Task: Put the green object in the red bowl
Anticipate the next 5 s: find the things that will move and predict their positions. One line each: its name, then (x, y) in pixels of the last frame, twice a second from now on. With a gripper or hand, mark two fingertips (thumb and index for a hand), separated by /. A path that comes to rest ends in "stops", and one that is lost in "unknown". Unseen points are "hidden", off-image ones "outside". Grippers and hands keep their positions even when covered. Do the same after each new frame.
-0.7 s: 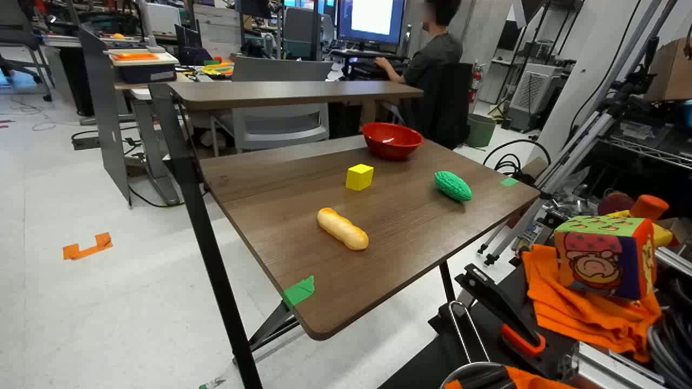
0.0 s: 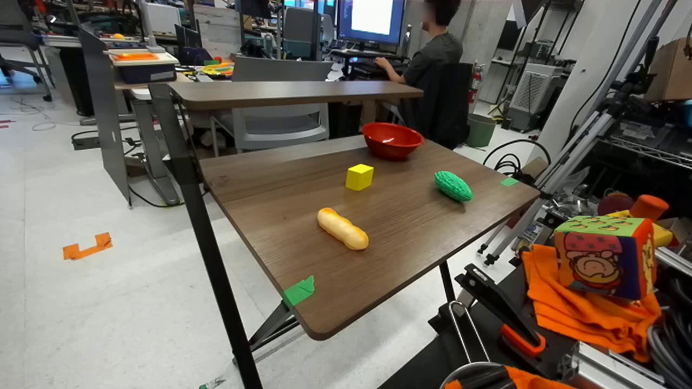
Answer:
green bumpy toy gourd: (453, 186) (453, 186) (453, 186) (453, 186) (453, 186) (452, 187) (445, 170) (434, 137) (423, 103) (411, 100) (400, 117)
robot gripper: outside outside outside (444, 161)/(474, 153) (426, 181)/(454, 172) (428, 194)/(454, 184) (427, 180)/(451, 170) (418, 144)/(440, 137) (410, 108)/(430, 103) (400, 104)/(419, 100) (390, 122)/(408, 117)
human hand: outside outside outside outside outside outside outside outside (669, 136)/(652, 147) (668, 145)/(649, 154) (666, 160)/(644, 166)

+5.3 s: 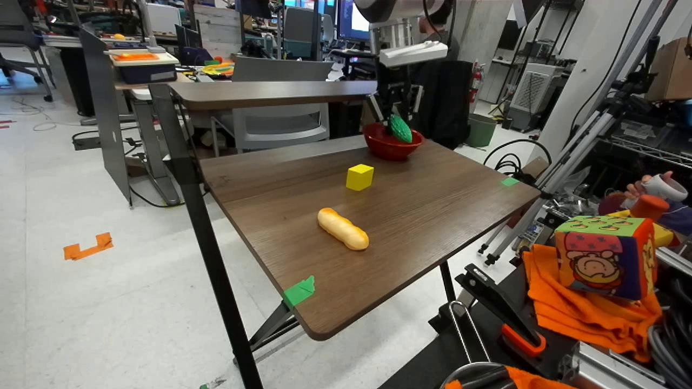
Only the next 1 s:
green bumpy toy gourd: (399, 128) (401, 144) (399, 146)
robot gripper: (389, 132)/(408, 126) (392, 147)/(411, 141) (383, 143)/(417, 135)

